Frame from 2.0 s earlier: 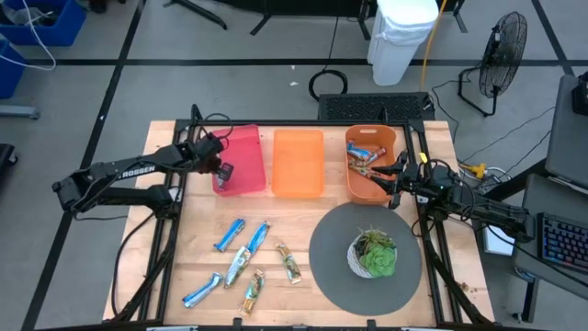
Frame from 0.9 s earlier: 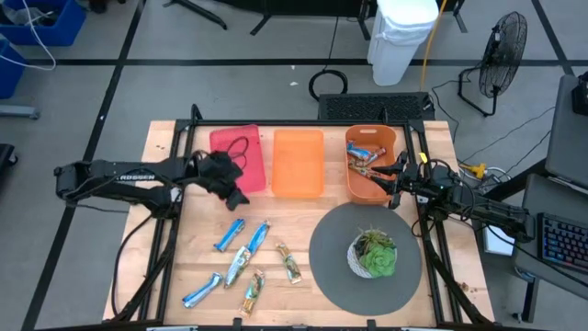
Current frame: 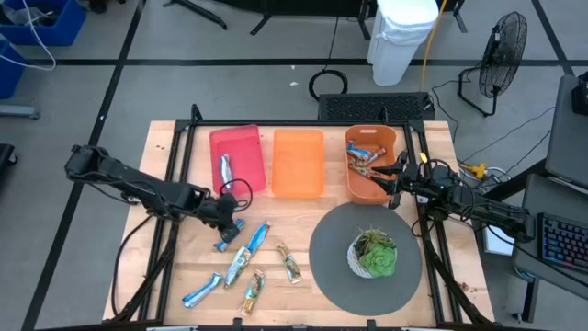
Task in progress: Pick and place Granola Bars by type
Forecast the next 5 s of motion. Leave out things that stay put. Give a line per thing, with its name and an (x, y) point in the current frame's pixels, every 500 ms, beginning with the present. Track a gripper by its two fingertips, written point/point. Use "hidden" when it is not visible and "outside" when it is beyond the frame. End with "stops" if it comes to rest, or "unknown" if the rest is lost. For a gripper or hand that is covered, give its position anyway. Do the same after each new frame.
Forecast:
small blue granola bar: (230, 234) (230, 234) (230, 233) (230, 230) (234, 223) (251, 209) (253, 180) (239, 163) (224, 147) (221, 142) (224, 141)
robot's left gripper: (235, 226)/(236, 227) (232, 231)/(233, 233) (233, 228)/(237, 234) (234, 223)/(237, 228) (238, 223)/(238, 224) (261, 204)/(261, 204) (260, 174)/(260, 175) (245, 160)/(245, 160) (226, 141)/(226, 142) stops

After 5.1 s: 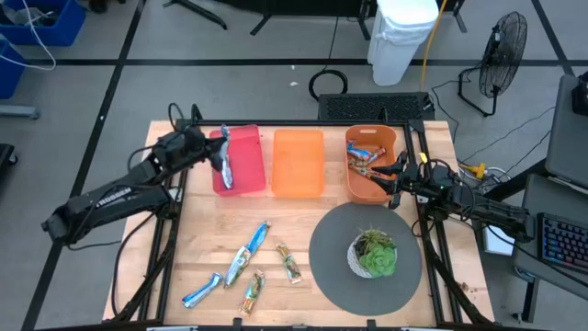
small blue granola bar: (224, 141) (226, 134) (226, 124) (231, 141) (237, 150) (240, 151) (244, 149) stops
robot's left gripper: (226, 138)/(226, 138) (227, 132)/(227, 132) (228, 120)/(228, 120) (234, 142)/(234, 142) (243, 146)/(243, 146) (244, 146)/(245, 146) (244, 146)/(245, 146) (255, 154)/(255, 154) (258, 196)/(258, 196) (244, 246)/(244, 247) (227, 260)/(227, 260)

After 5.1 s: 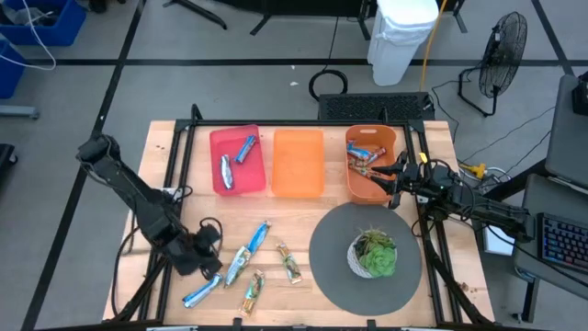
robot's left gripper: (220, 267)/(220, 267) (206, 291)/(207, 291) (211, 280)/(212, 280) (202, 289)/(204, 291) (201, 288)/(203, 290) (200, 283)/(206, 287) (204, 281)/(211, 285) (205, 285)/(211, 289) (202, 286)/(206, 289) stops

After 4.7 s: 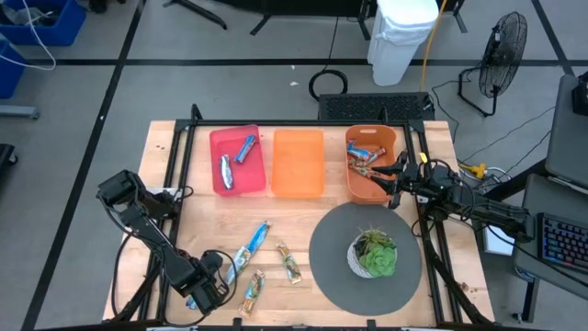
blue and white granola bar: (203, 291) (204, 291) hidden hidden (214, 221) (240, 226) (255, 220) (242, 189) (224, 156) (230, 154) (242, 163)
robot's left gripper: (205, 283)/(206, 284) (206, 285)/(206, 285) (210, 271)/(210, 271) (218, 232)/(218, 233) (214, 213)/(214, 213) (235, 233)/(235, 233) (271, 219)/(271, 220) (244, 186)/(244, 186) (228, 151)/(229, 152) (234, 150)/(235, 151) (249, 160)/(250, 160)

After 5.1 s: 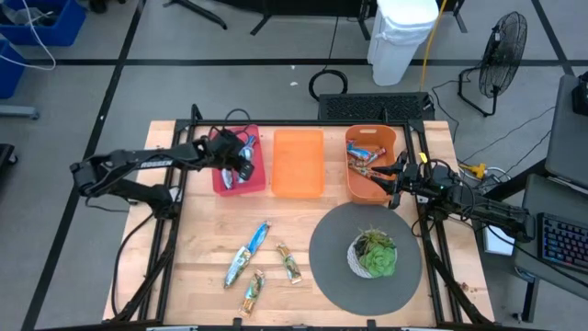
blue and white granola bar: (244, 165) (247, 167) (250, 167) (253, 167) stops
robot's left gripper: (249, 161)/(250, 162) (251, 163)/(251, 163) (253, 162)/(256, 165) (258, 170)/(260, 174) (259, 169)/(259, 169) (260, 166)/(260, 166) (253, 163)/(253, 163) (260, 168)/(260, 168) (256, 217)/(256, 217) (258, 233)/(258, 234) (261, 231)/(264, 236)

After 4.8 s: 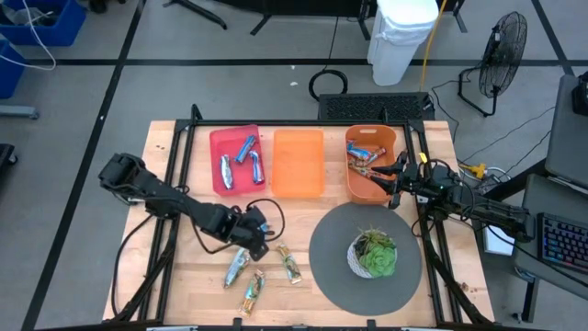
light blue and gold granola bar: (257, 239) (257, 239) (257, 239) (258, 238) (261, 217) (263, 187) (260, 165) (265, 156) (274, 140) (292, 123) (302, 132)
robot's left gripper: (260, 233)/(261, 235) (258, 230)/(263, 236) (257, 232)/(262, 238) (259, 235)/(260, 236) (269, 220)/(269, 220) (255, 179)/(255, 179) (261, 158)/(261, 158) (264, 157)/(264, 157) (273, 139)/(273, 139) (294, 116)/(294, 117) (304, 130)/(304, 130)

